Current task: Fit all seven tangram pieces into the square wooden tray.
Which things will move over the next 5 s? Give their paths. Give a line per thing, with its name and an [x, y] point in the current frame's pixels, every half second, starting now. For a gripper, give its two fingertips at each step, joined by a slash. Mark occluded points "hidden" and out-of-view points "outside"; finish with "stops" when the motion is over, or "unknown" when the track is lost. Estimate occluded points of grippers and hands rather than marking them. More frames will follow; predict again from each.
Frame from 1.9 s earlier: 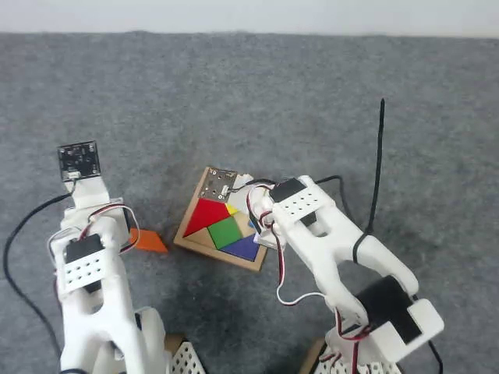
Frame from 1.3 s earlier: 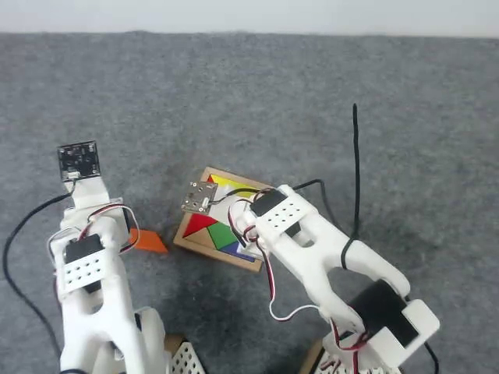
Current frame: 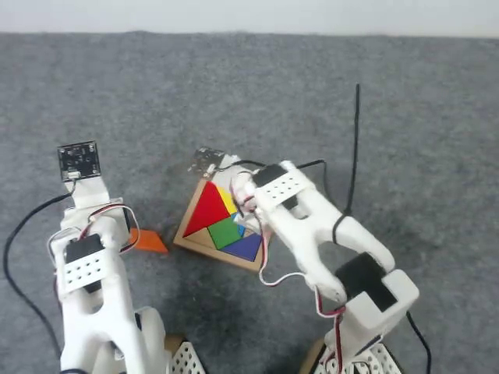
left gripper: [108, 235]/[120, 232] [108, 235]/[120, 232] [105, 237]/[120, 234] [114, 243]/[140, 241] [121, 248]/[157, 248] [116, 241]/[151, 234] [118, 263]/[148, 256] [129, 273]/[156, 266] [115, 247]/[139, 235] [118, 240]/[143, 224] [128, 242]/[153, 228]
right gripper: [257, 222]/[262, 217] [263, 207]/[268, 202] [276, 199]/[282, 194] [284, 197]/[289, 192] [284, 197]/[289, 192] [284, 197]/[289, 192] [284, 198]/[289, 193] [282, 203]/[288, 198] [276, 205]/[282, 201] stops

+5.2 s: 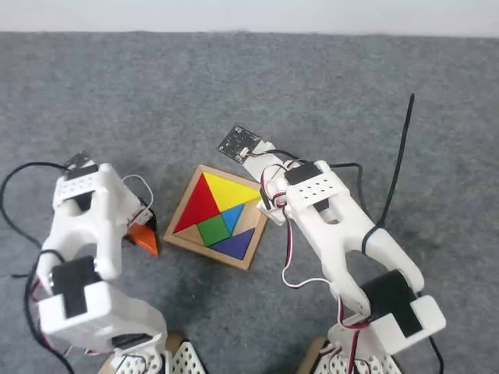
orange parallelogram piece: [143, 237] [132, 227] [158, 218] [211, 209] [233, 213] [248, 221] [246, 222] [244, 225] [243, 227] [244, 224] [245, 219]
left gripper: [131, 242]/[154, 229] [124, 228]/[141, 220] [152, 218]/[165, 215] [205, 208]/[218, 211] [226, 210]/[240, 216] [240, 215]/[254, 222] [237, 213]/[254, 220] [236, 212]/[254, 220] [233, 216]/[252, 225] [236, 225]/[255, 236] [242, 228]/[259, 239]
right gripper: [274, 206]/[279, 202] [274, 206]/[279, 202] [287, 198]/[293, 194] [310, 185]/[317, 182] [321, 180]/[328, 177] [329, 176]/[336, 174] stops

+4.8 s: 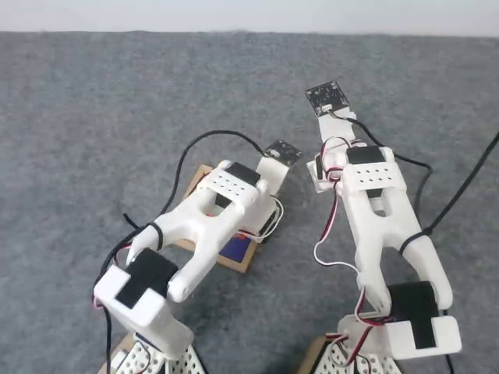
left gripper: [244, 230]/[263, 242] [238, 224]/[255, 234] [232, 219]/[246, 227] [225, 213]/[239, 220] [236, 221]/[249, 228] [234, 219]/[248, 225] [233, 217]/[246, 223] [231, 215]/[244, 221] [212, 205]/[226, 210] [180, 202]/[195, 204] [161, 201]/[177, 199]
right gripper: [329, 176]/[336, 174] [329, 176]/[336, 174] [329, 176]/[336, 174] [329, 176]/[336, 174] [329, 176]/[336, 174] [329, 176]/[336, 174] [329, 176]/[336, 174] [329, 176]/[336, 174] [326, 177]/[333, 175] [283, 193]/[289, 188] [259, 203]/[264, 199]

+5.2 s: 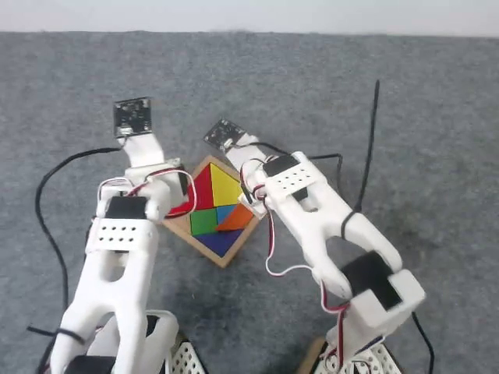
left gripper: [157, 200]/[173, 198] [145, 196]/[160, 189] [142, 186]/[156, 182] [141, 184]/[153, 182] [145, 209]/[156, 208] [148, 233]/[159, 233] [151, 253]/[161, 254] stops
right gripper: [254, 206]/[260, 202] [237, 221]/[242, 215] [268, 212]/[275, 207] [295, 209]/[302, 204] [304, 226]/[311, 222] [313, 243]/[320, 239] [320, 256]/[327, 252] stops

